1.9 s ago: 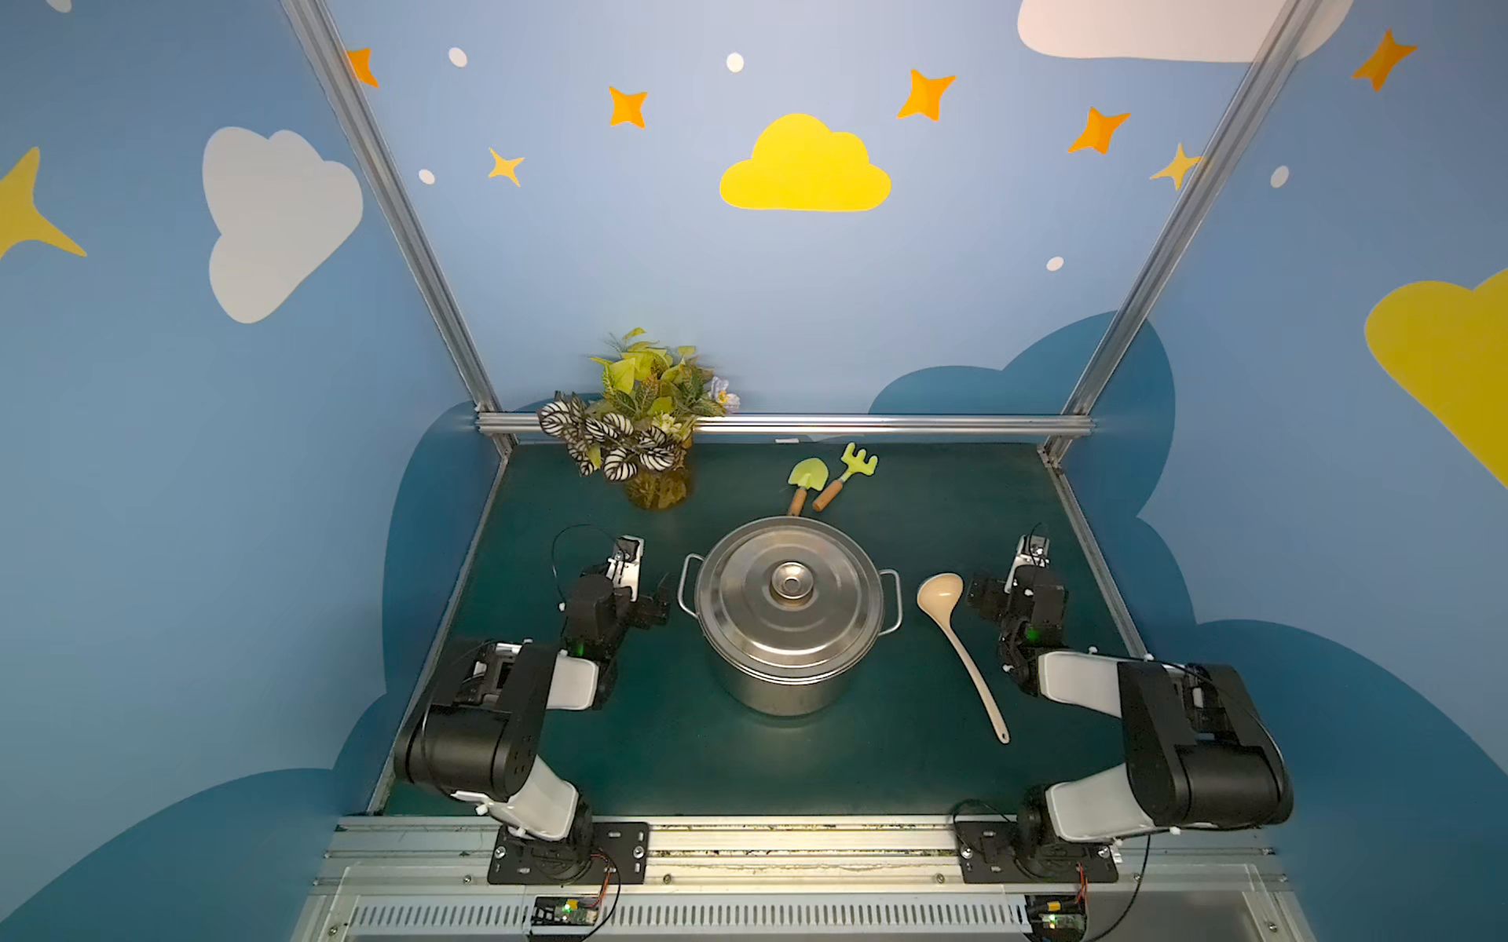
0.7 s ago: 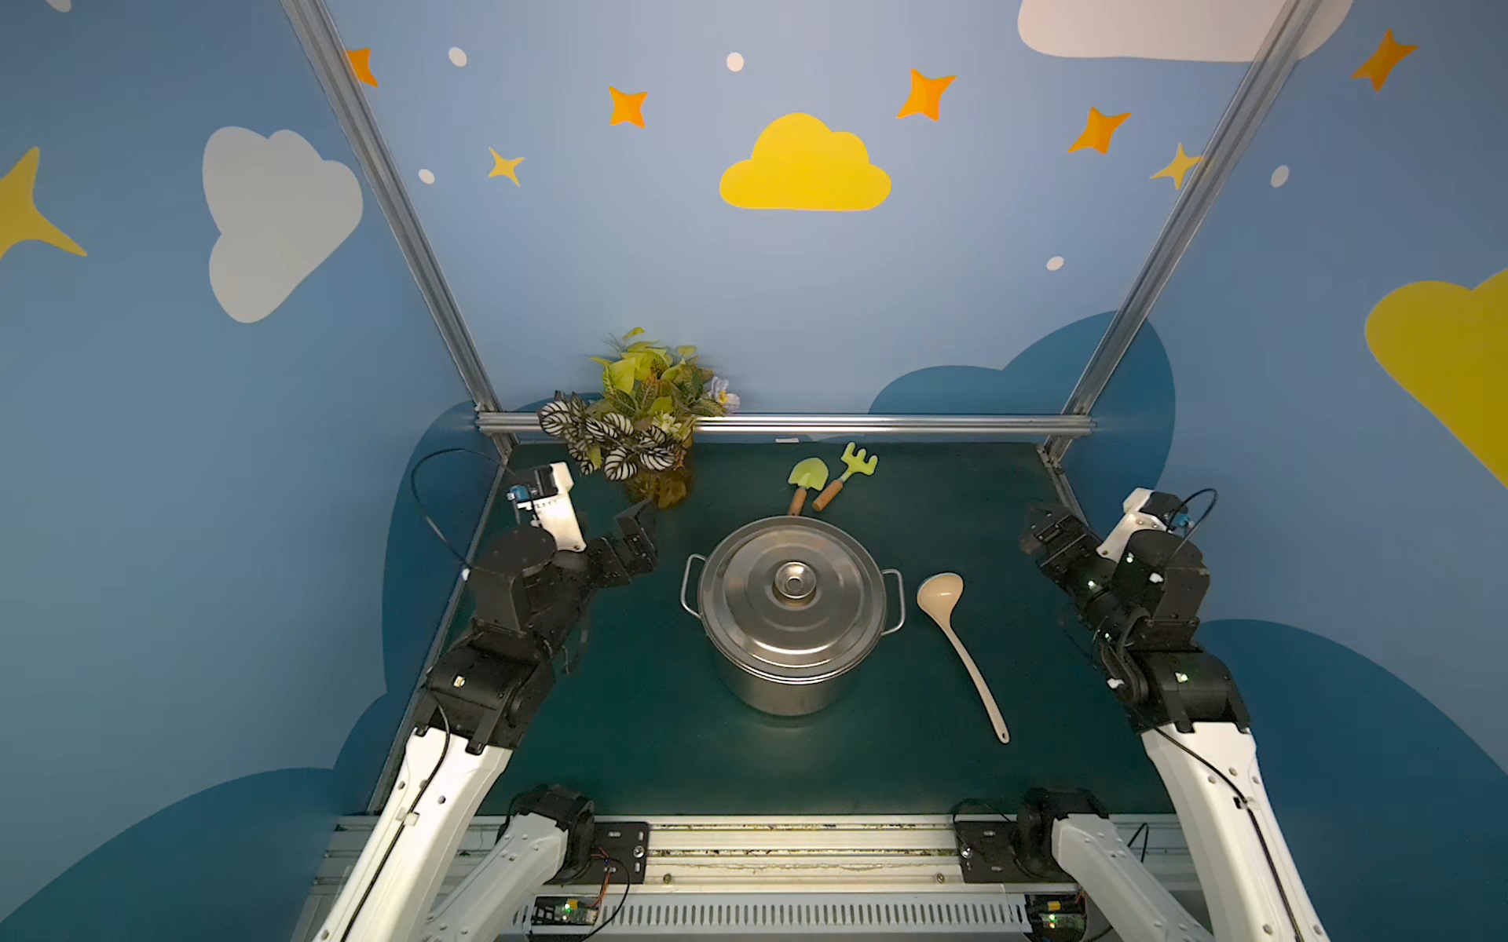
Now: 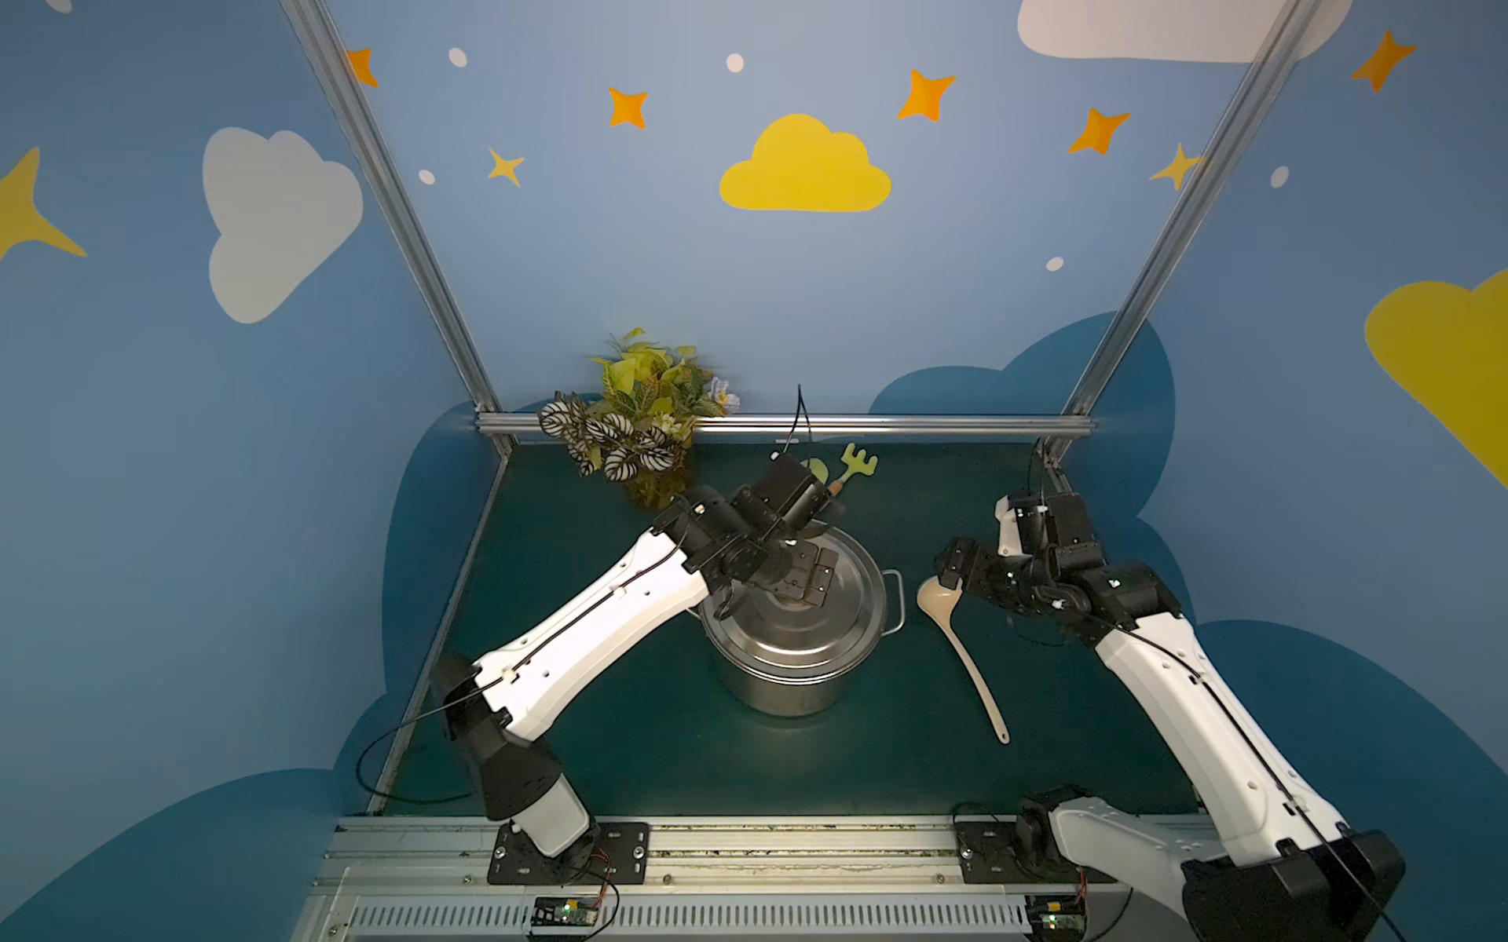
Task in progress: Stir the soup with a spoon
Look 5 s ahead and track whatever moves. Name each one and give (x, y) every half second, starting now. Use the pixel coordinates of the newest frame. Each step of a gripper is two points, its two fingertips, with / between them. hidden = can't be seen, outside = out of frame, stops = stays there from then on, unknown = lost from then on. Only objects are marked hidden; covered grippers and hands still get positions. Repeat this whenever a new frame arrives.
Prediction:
steel pot lid: (789, 596) (789, 596) (789, 596) (789, 596) (757, 579) (600, 628) (549, 677) (535, 699) stops
left gripper: (818, 603)/(832, 558) (813, 612)/(829, 570) (794, 598)/(803, 577) (794, 596)/(801, 577) (757, 584)/(764, 563) (602, 627)/(605, 605) (545, 676)/(547, 657) (530, 697)/(532, 678) (543, 679)/(552, 641) (600, 618)/(609, 574) (677, 590)/(677, 546)
right gripper: (940, 584)/(954, 542) (938, 586)/(952, 546) (935, 586)/(950, 546) (940, 586)/(952, 546) (946, 584)/(958, 544) (955, 586)/(967, 546) (967, 599)/(979, 559) (966, 610)/(978, 570) (963, 621)/(974, 582) (954, 642)/(965, 605) (954, 664)/(959, 630)

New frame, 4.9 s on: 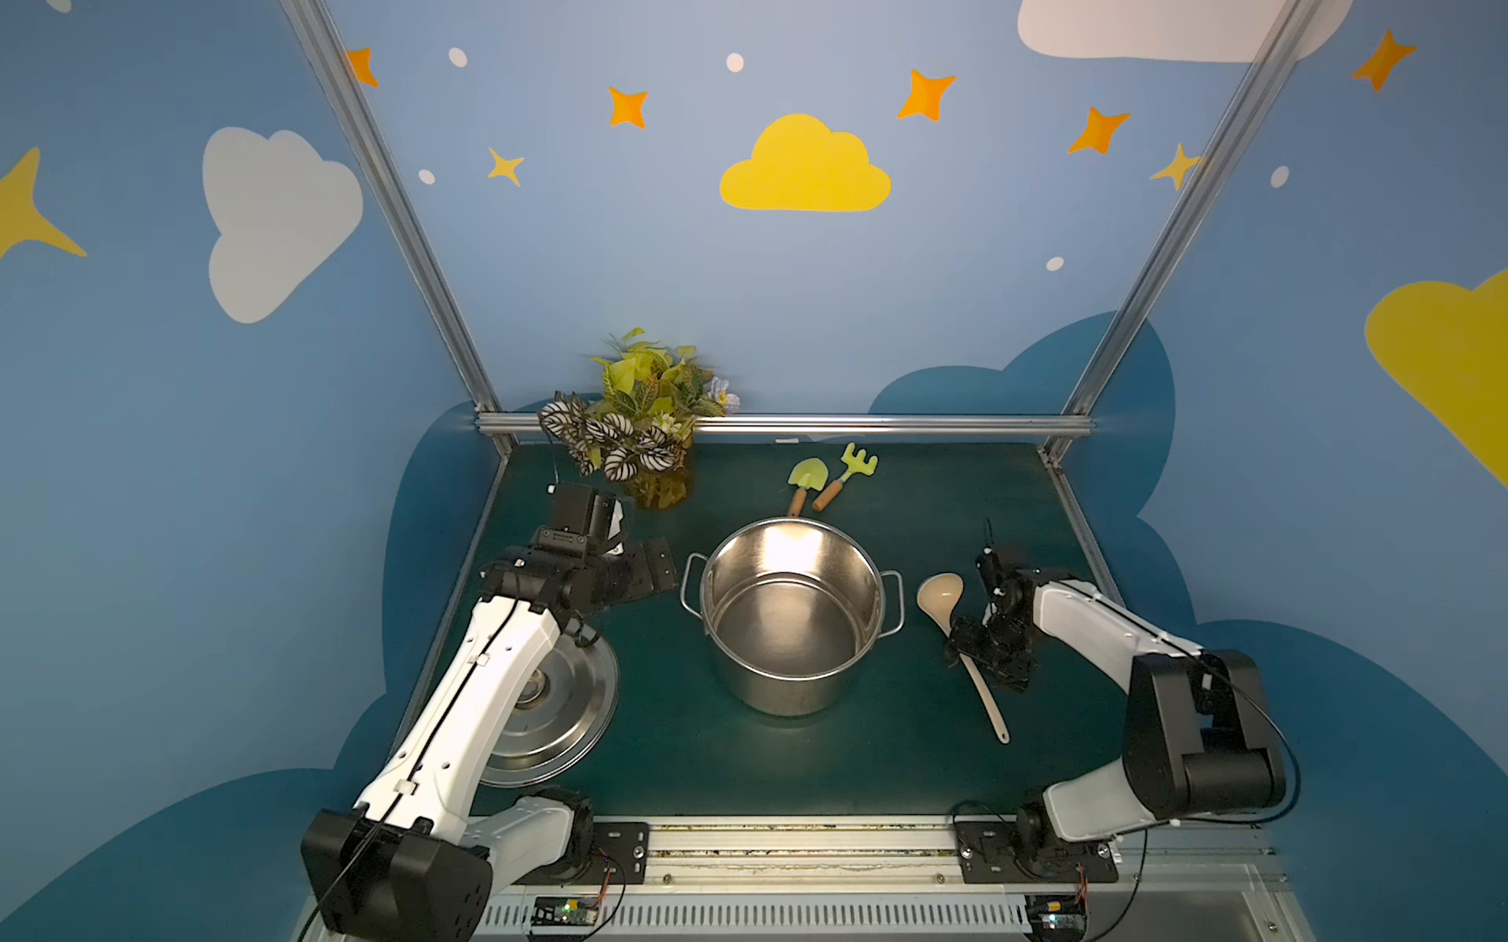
beige ladle: (961, 645) (960, 641) (959, 613) (936, 555) (874, 525) (845, 519) (811, 517) (793, 498) (794, 494) (822, 492) (837, 514)
left gripper: (667, 589)/(667, 544) (705, 595)/(707, 550) (750, 603)/(754, 559) (815, 621)/(825, 581) (858, 625)/(871, 589) (852, 612)/(860, 580) (835, 592)/(839, 571) (838, 557)/(837, 545) (843, 551)/(844, 531) (802, 548)/(796, 522) (739, 555)/(730, 522)
right gripper: (954, 666)/(959, 629) (954, 658)/(959, 635) (952, 634)/(957, 621) (926, 591)/(930, 578) (865, 567)/(869, 553) (836, 561)/(838, 546) (856, 583)/(858, 555) (851, 596)/(860, 563) (844, 586)/(853, 568) (872, 579)/(880, 566) (897, 585)/(903, 572)

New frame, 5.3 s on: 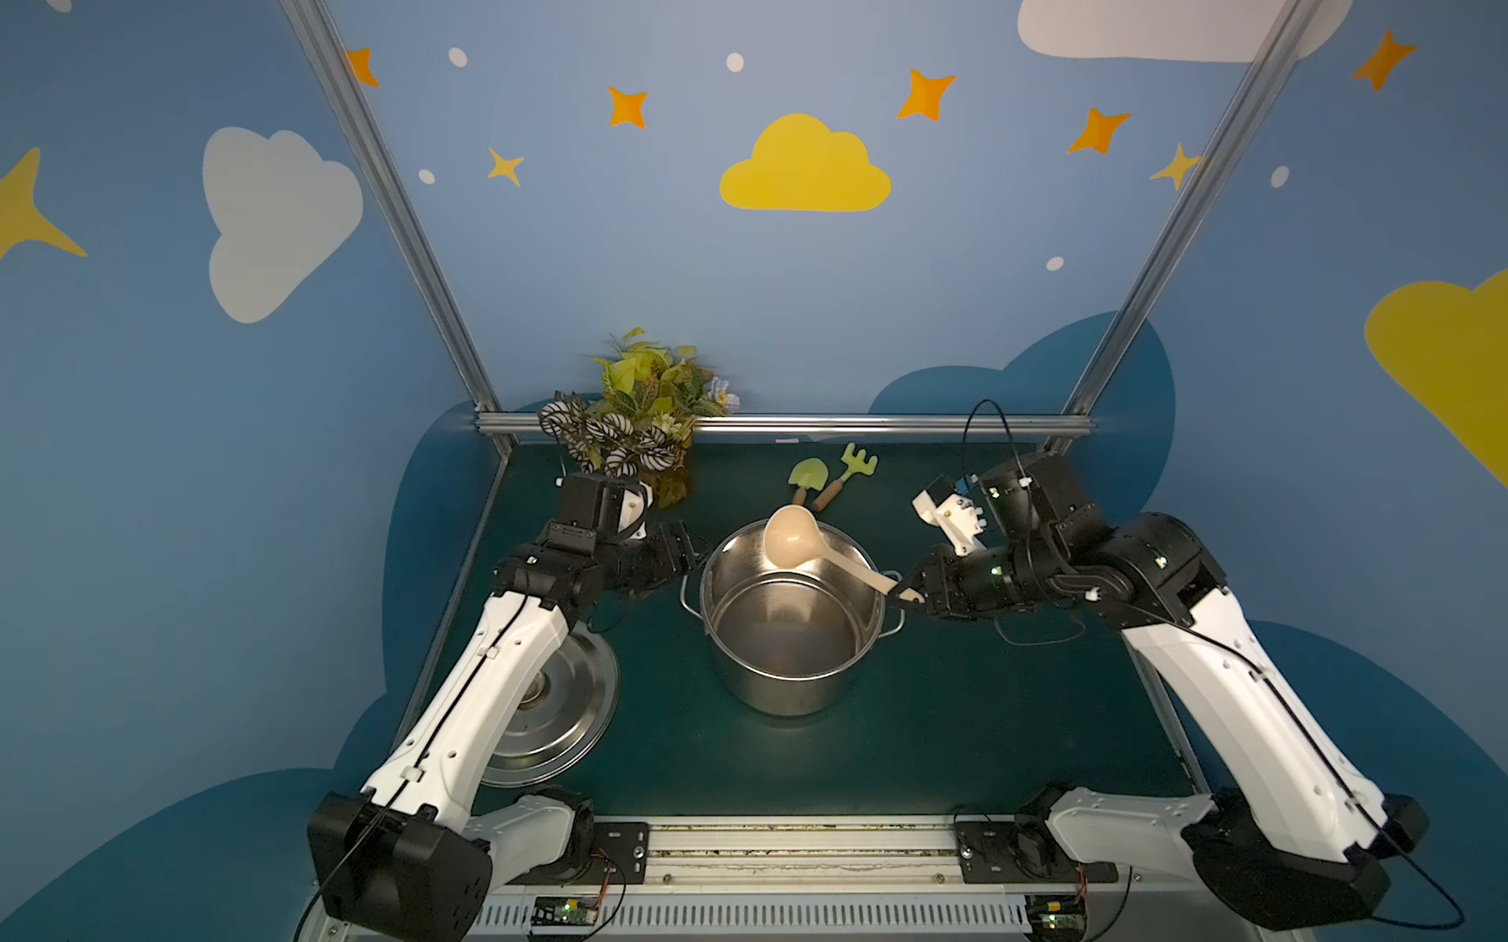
beige ladle: (827, 551) (847, 575) (833, 568) (779, 579) (765, 609) (800, 623) (821, 588) (776, 587) (751, 619) (784, 641) (836, 606)
left gripper: (693, 568)/(688, 532) (686, 592)/(686, 561) (683, 593)/(683, 580) stops
right gripper: (902, 601)/(907, 586) (902, 596)/(905, 584) (874, 574)/(874, 562) (821, 563)/(815, 552) (804, 592)/(797, 580) (839, 610)/(832, 598) (856, 573)/(848, 562) (807, 559)/(797, 550) (777, 589)/(767, 579) (812, 628)/(803, 618) (865, 583)/(855, 573)

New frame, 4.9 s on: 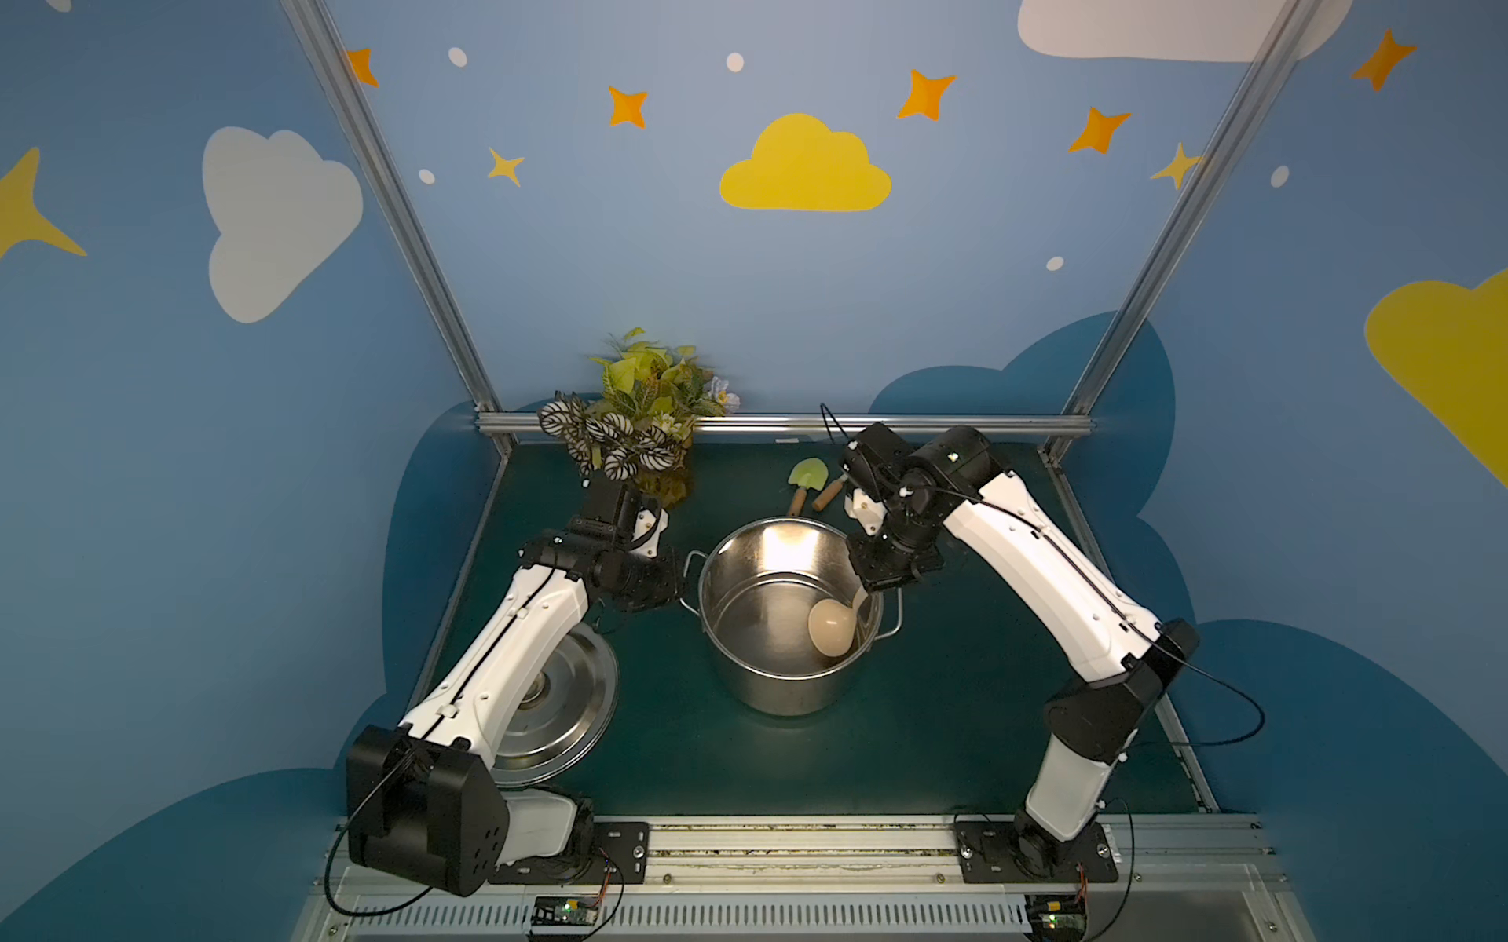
beige ladle: (841, 615) (797, 604) (751, 620) (779, 641) (838, 610) (791, 580) (749, 619) (811, 626) (839, 582) (761, 598) (770, 643)
right gripper: (870, 591)/(860, 582) (825, 579)/(815, 569) (775, 592)/(765, 582) (809, 626)/(799, 617) (862, 585)/(853, 577) (816, 552)/(807, 545) (775, 593)/(766, 584) (841, 605)/(832, 596) (860, 558)/(851, 551) (792, 568)/(782, 558) (796, 624)/(787, 615)

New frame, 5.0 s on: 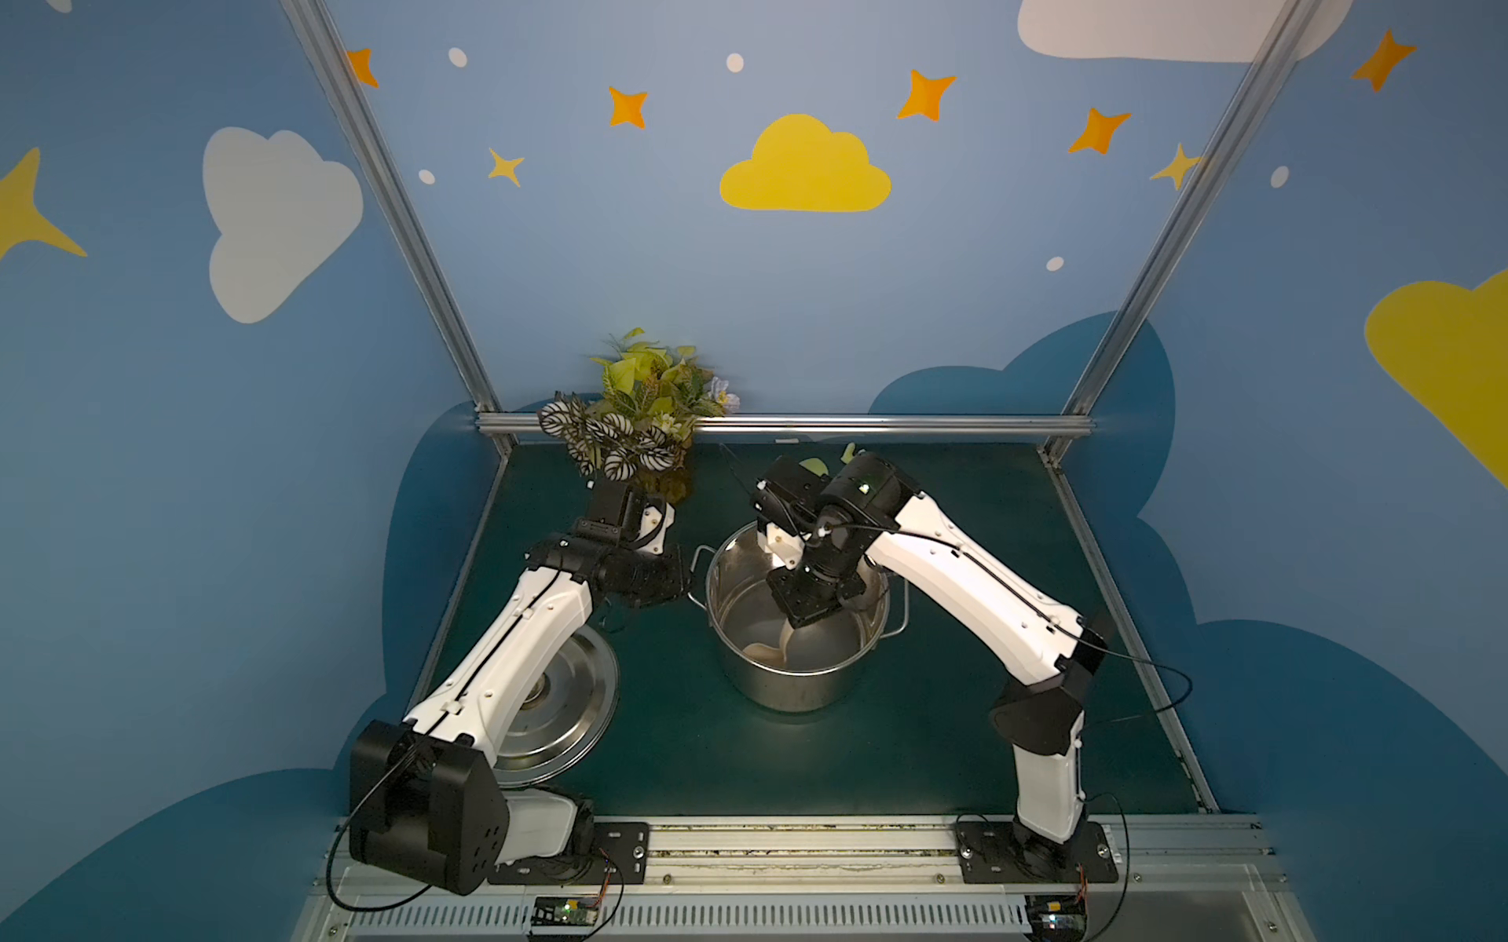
beige ladle: (770, 643) (855, 624) (815, 576) (756, 603) (791, 641) (858, 615) (799, 577) (756, 624) (826, 638) (843, 598) (767, 595)
right gripper: (796, 624)/(787, 615) (877, 605)/(867, 596) (837, 552)/(828, 545) (783, 574)/(773, 564) (826, 624)/(817, 615) (884, 593)/(874, 584) (825, 551)/(815, 542) (785, 596)/(775, 586) (859, 616)/(849, 607) (869, 565)/(860, 558) (797, 565)/(788, 555)

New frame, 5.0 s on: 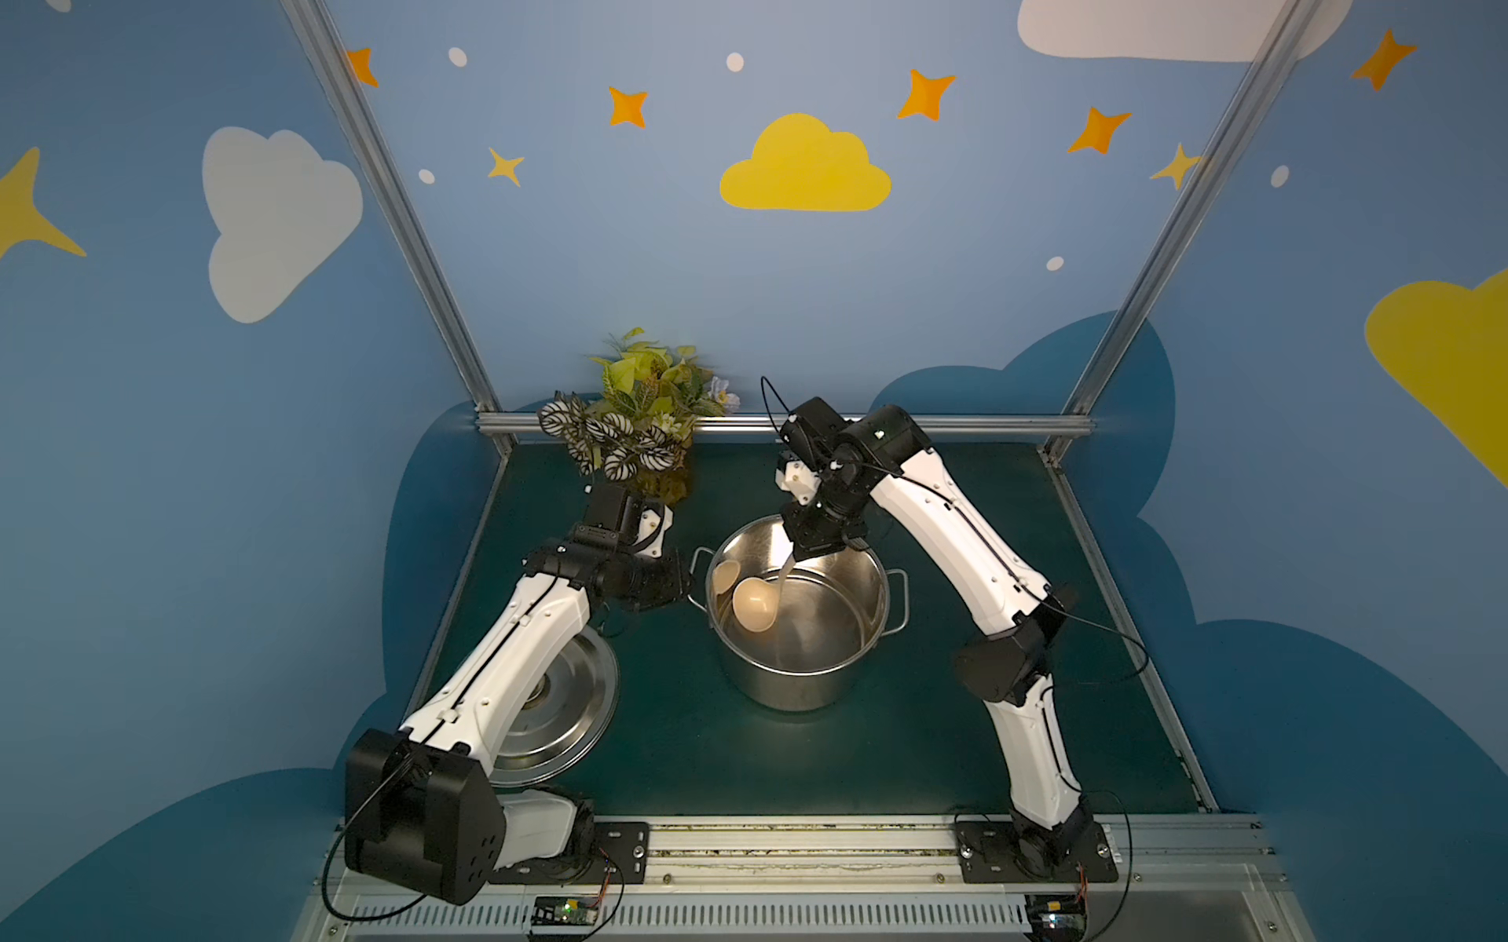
beige ladle: (766, 591) (780, 643) (841, 610) (787, 593) (799, 629) (806, 628) (786, 591) (770, 613) (826, 641) (843, 596) (779, 586)
right gripper: (796, 560)/(787, 551) (806, 624)/(796, 615) (867, 587)/(857, 577) (817, 568)/(807, 559) (831, 612)/(822, 603) (838, 611)/(829, 602) (814, 566)/(805, 556) (796, 588)/(787, 579) (854, 633)/(844, 623) (867, 582)/(858, 572) (806, 561)/(797, 552)

